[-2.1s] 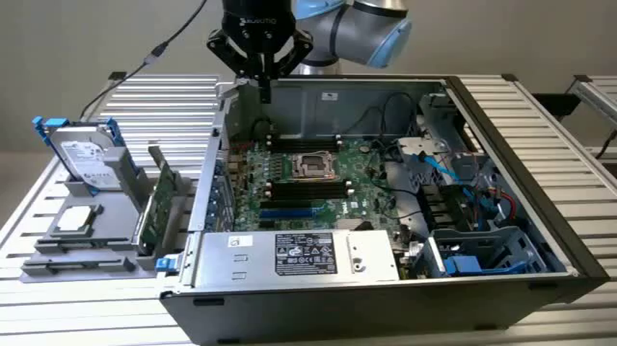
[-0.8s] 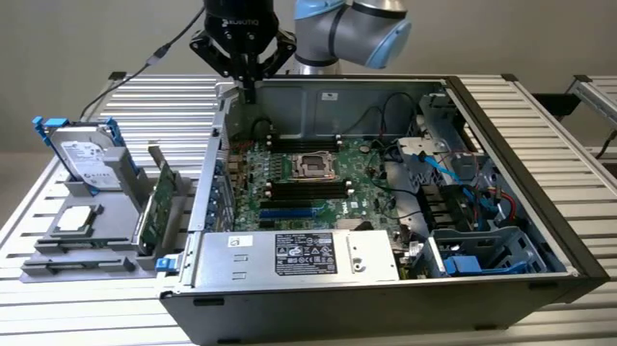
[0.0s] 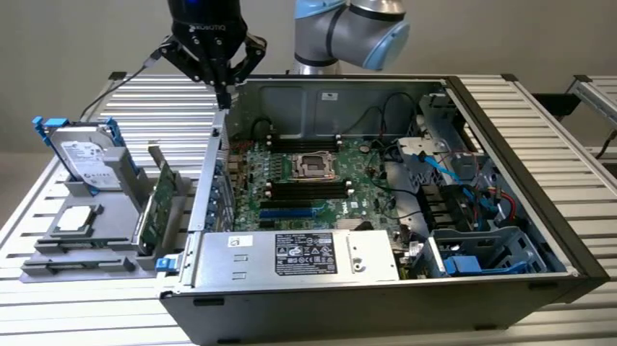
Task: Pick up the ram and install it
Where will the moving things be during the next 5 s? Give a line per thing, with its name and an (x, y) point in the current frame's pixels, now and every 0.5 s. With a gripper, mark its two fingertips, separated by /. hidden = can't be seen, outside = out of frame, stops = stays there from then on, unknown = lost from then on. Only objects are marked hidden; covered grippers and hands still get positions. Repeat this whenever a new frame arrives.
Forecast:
gripper: (226, 104)/(225, 104) (210, 108)/(209, 108) (195, 114)/(195, 114) (181, 119)/(180, 119) (167, 124)/(166, 124) (153, 129)/(152, 129) (139, 134)/(139, 134) (128, 139)/(127, 139) (118, 145)/(117, 145) (109, 150)/(109, 150) (101, 156)/(101, 156)

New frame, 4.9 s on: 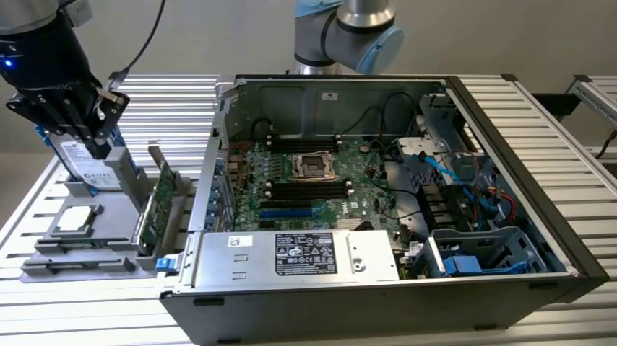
gripper: (103, 155)/(102, 155) (95, 160)/(94, 160) (87, 166)/(86, 166) (79, 172)/(78, 172) (70, 178)/(70, 178) (62, 184)/(61, 184) (57, 187)/(56, 187) stops

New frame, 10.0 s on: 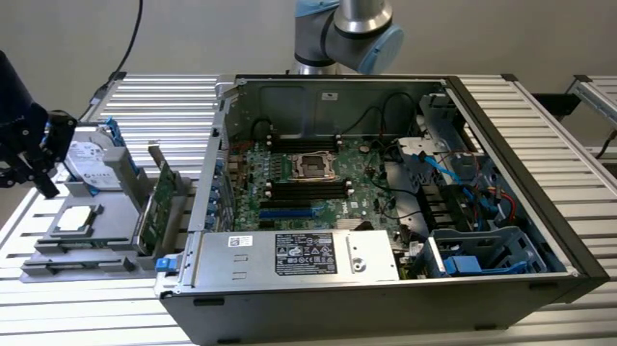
gripper: (49, 194)/(49, 194) (49, 195)/(49, 195) (49, 195)/(48, 196) (49, 196)/(48, 196) (49, 197)/(48, 197) (49, 197)/(49, 198) (49, 198)/(49, 198) (49, 198)/(49, 199) (52, 195)/(45, 204) (51, 201)/(42, 214) (49, 212)/(40, 225)

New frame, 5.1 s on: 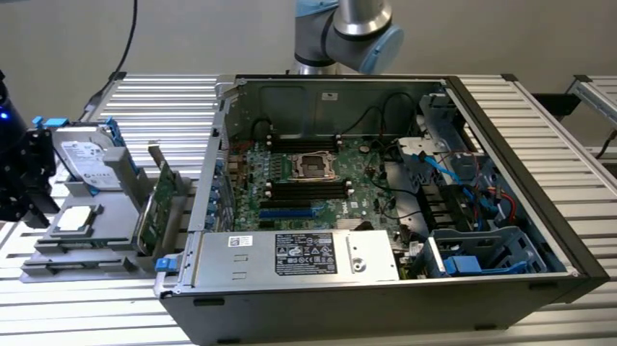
gripper: (49, 214)/(40, 227) (48, 223)/(40, 237) (50, 229)/(42, 243) (54, 233)/(47, 247) (58, 237)/(51, 251) (61, 241)/(54, 254) (65, 244)/(58, 257) (68, 247)/(62, 261) (71, 251)/(65, 264) (74, 254)/(69, 267) (77, 257)/(72, 270)

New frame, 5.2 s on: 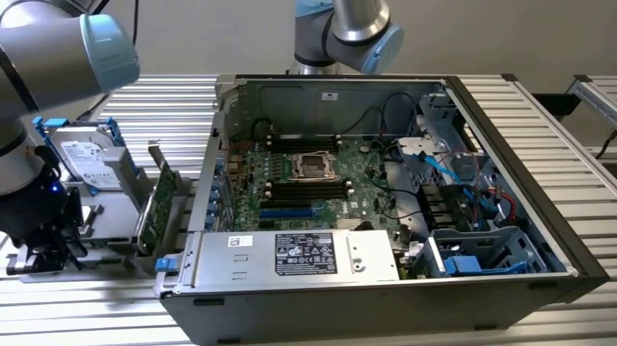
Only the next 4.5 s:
green RAM stick: (78, 265) (78, 265) (78, 265) (78, 265) (78, 265) (78, 265) (78, 265) (75, 262) (71, 256) (67, 252)
gripper: (79, 258)/(73, 271) (82, 259)/(77, 272) (85, 260)/(81, 272) (84, 261)/(79, 274) (84, 263)/(80, 273) (82, 266)/(81, 269) (82, 266)/(81, 269) (82, 266)/(81, 268) (78, 262)/(77, 265) (71, 255)/(70, 258)

